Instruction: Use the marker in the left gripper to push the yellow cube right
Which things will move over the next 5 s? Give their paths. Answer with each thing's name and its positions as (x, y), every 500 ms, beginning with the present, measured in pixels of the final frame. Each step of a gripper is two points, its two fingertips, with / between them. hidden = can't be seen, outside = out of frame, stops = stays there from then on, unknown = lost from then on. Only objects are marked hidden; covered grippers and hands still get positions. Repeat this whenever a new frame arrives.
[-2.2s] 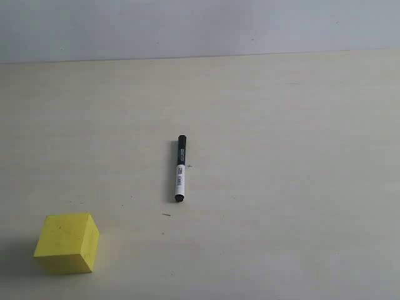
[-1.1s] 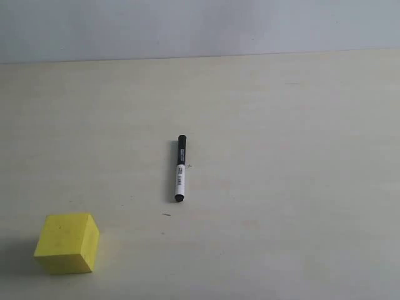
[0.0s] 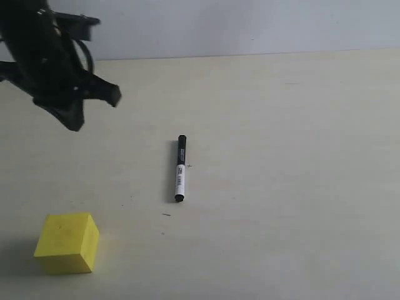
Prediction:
black and white marker: (181, 168) (181, 168) (181, 168) (181, 168) (181, 168) (181, 168) (181, 168) (180, 168) (134, 134) (75, 89) hidden
robot's left gripper: (78, 127)/(79, 127) (163, 140)/(165, 141) (163, 159)/(190, 162) (167, 171)/(193, 173) (167, 174)/(193, 176) (168, 173)/(194, 175) (169, 173)/(194, 175) (166, 178)/(192, 180) (160, 153)/(171, 156) (20, 108)/(32, 117) outside

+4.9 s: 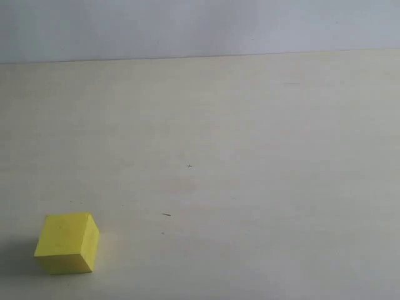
black and white marker: hidden (0, 234) (5, 247) (18, 240) (42, 241) (63, 242) (82, 241) (104, 238) (106, 238) (70, 234) (77, 232)
yellow cube: (68, 243) (68, 243) (80, 243) (111, 241) (159, 237) (172, 237) (174, 238) (175, 239) (178, 239) (178, 239) (196, 240)
robot's left gripper: outside outside outside outside (31, 238)/(25, 253) (82, 237)/(77, 252) (63, 237)/(57, 252) (46, 229)/(40, 244) (90, 230)/(87, 245) (59, 231)/(55, 246) (92, 240)/(90, 254)

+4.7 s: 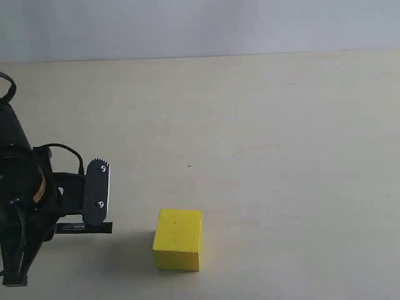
black and white marker: (58, 229) (90, 234) (131, 243) (178, 253) (186, 244) (232, 249) (222, 237) (244, 224) (270, 218) (249, 215) (200, 181)
yellow cube: (178, 239) (208, 240) (242, 241) (276, 242) (297, 240) (310, 239) (317, 227) (329, 213) (337, 206) (341, 204) (342, 204)
robot's left gripper: (43, 225)/(40, 240) (123, 236)/(120, 251) (122, 243)/(119, 259) (159, 249)/(158, 265) (208, 234)/(208, 249) (203, 247)/(202, 263) (205, 228)/(207, 243) (231, 238)/(233, 253) (213, 215)/(216, 229) (228, 218)/(231, 231) (204, 196)/(207, 208)

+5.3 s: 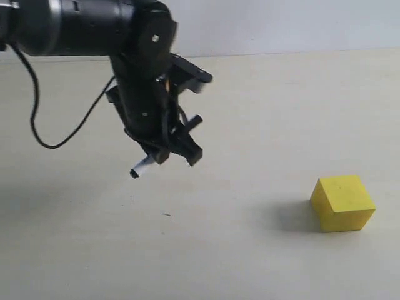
black and white marker: (166, 146) (171, 140) (184, 161) (191, 167) (190, 170) stops
robot's left gripper: (157, 156)/(166, 163) (168, 150)/(180, 149) (181, 171)/(192, 169) (189, 180)/(200, 178) (187, 180)/(198, 179) (180, 183)/(203, 179) (183, 154)/(210, 153) (202, 126)/(202, 126) (43, 143)/(44, 143) (34, 185)/(35, 185) outside

